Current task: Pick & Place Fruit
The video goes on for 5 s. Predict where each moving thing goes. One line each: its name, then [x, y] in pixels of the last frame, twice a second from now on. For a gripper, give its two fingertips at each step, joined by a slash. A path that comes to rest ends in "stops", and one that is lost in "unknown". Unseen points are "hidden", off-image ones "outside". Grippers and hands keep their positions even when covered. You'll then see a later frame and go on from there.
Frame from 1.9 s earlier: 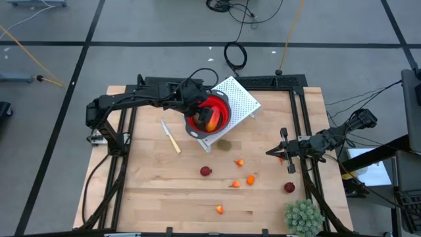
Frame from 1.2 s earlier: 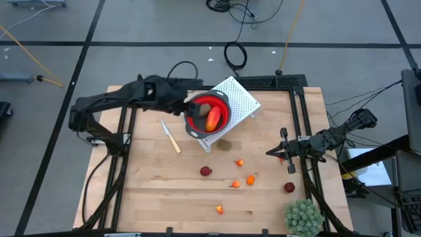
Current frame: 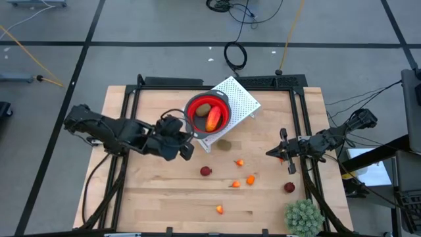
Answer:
robot's left gripper: [191, 134]/[192, 135] [195, 149]/[195, 149] [189, 147]/[189, 148] [180, 146]/[180, 146] [172, 145]/[172, 145] [167, 148]/[167, 148] stops
robot's right gripper: [266, 154]/[266, 154] [264, 155]/[264, 155] [261, 156]/[261, 156] [263, 156]/[263, 156] [269, 156]/[269, 156] [281, 158]/[281, 158] [280, 157]/[280, 157] [287, 154]/[290, 154] [281, 156]/[290, 156] [281, 155]/[289, 155] [278, 155]/[286, 155]

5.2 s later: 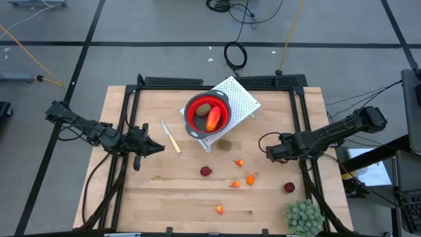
small orange-yellow pear: [281, 159] [281, 159] hidden [241, 148] [241, 143] [244, 140] [247, 140] [252, 143] [261, 141] [247, 130] [238, 124]
robot's right gripper: [279, 155]/[286, 155] [277, 158]/[282, 159] [266, 160]/[269, 160] [242, 152]/[244, 152] [236, 146]/[235, 144] [241, 142]/[240, 137] [241, 142]/[241, 137] [250, 148]/[248, 144] [261, 144]/[257, 140] [242, 132]/[241, 129] [234, 125]/[235, 122]

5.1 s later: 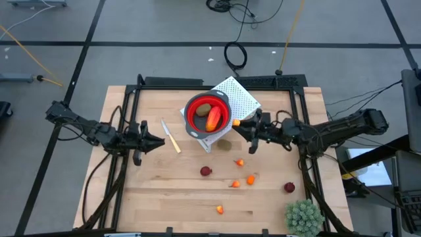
small orange-yellow pear: [236, 123] [224, 123] [218, 125] [220, 119] [221, 116] [223, 115] [223, 113] [219, 114] stops
robot's left gripper: [165, 141]/[165, 143] [167, 137]/[166, 139] [178, 130]/[177, 136] [199, 122]/[203, 131] [215, 116]/[221, 126] [218, 108]/[225, 117] [218, 106]/[225, 115] [217, 108]/[224, 117] [216, 106]/[224, 115] [220, 110]/[222, 113] [219, 110]/[222, 113]
robot's right gripper: [232, 125]/[232, 122] [220, 124]/[221, 119] [215, 126]/[216, 121] [218, 119]/[219, 115] [219, 116]/[220, 112] [222, 113]/[223, 109] [220, 113]/[222, 109] stops

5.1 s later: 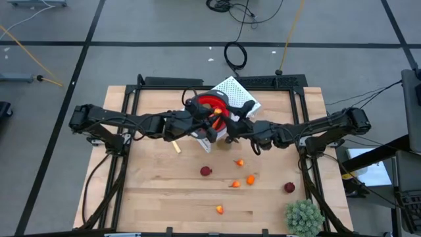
small orange-yellow pear: [218, 112] [213, 109] [208, 113] [203, 117] [200, 119] [199, 118] [199, 119] [199, 123] stops
robot's left gripper: [218, 109]/[221, 112] [213, 107]/[216, 110] [204, 115]/[207, 117] [201, 120]/[204, 122] [200, 120]/[202, 122] [199, 118]/[201, 121] [198, 115]/[202, 120] [198, 110]/[202, 115] [195, 117]/[196, 117] [200, 128]/[200, 128] [201, 136]/[201, 137]
robot's right gripper: [221, 113]/[224, 105] [228, 113]/[231, 108] [232, 117]/[232, 116] [244, 117]/[244, 117] [246, 117]/[246, 117] [246, 117]/[246, 117] [246, 117]/[246, 117] [246, 118]/[246, 117] [243, 126]/[243, 126] [244, 155]/[244, 155] [263, 173]/[263, 173]

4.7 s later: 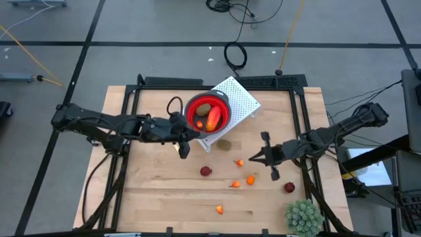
robot's left gripper: [201, 133]/[201, 133] [200, 137]/[200, 137] [190, 140]/[190, 140] [180, 139]/[180, 139] stops
robot's right gripper: [249, 160]/[249, 160] [275, 181]/[275, 181] [293, 183]/[293, 183] [294, 185]/[291, 182] [296, 190]/[286, 181] [296, 193]/[286, 183] [294, 195]/[284, 185] [292, 194]/[283, 183] [292, 191]/[284, 183] [289, 192]/[284, 185] [269, 196]/[267, 189]

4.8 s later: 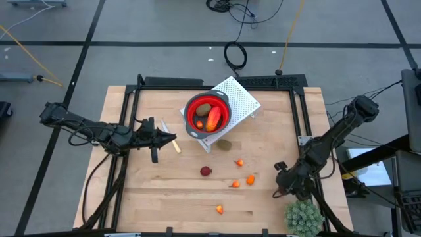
dark red pomegranate: hidden hidden [249, 132] [250, 128] [249, 130] [248, 133] [247, 136] [253, 140] [264, 151] [254, 143] [246, 137]
robot's left gripper: [177, 136]/[177, 137] [177, 146]/[177, 147] [177, 149]/[177, 149] [177, 149]/[177, 149] [177, 148]/[177, 150] [177, 148]/[177, 149] [177, 148]/[177, 149] [177, 148]/[177, 150] [177, 148]/[177, 149] [177, 140]/[177, 141] [188, 138]/[188, 139]
robot's right gripper: [285, 195]/[280, 189] [246, 174]/[245, 169] [242, 141]/[242, 139] [247, 126]/[247, 126] [245, 131]/[246, 128] [242, 137]/[245, 129] [242, 139]/[245, 130] [247, 144]/[249, 134] [263, 158]/[264, 146] [246, 145]/[248, 134] [241, 141]/[243, 132]

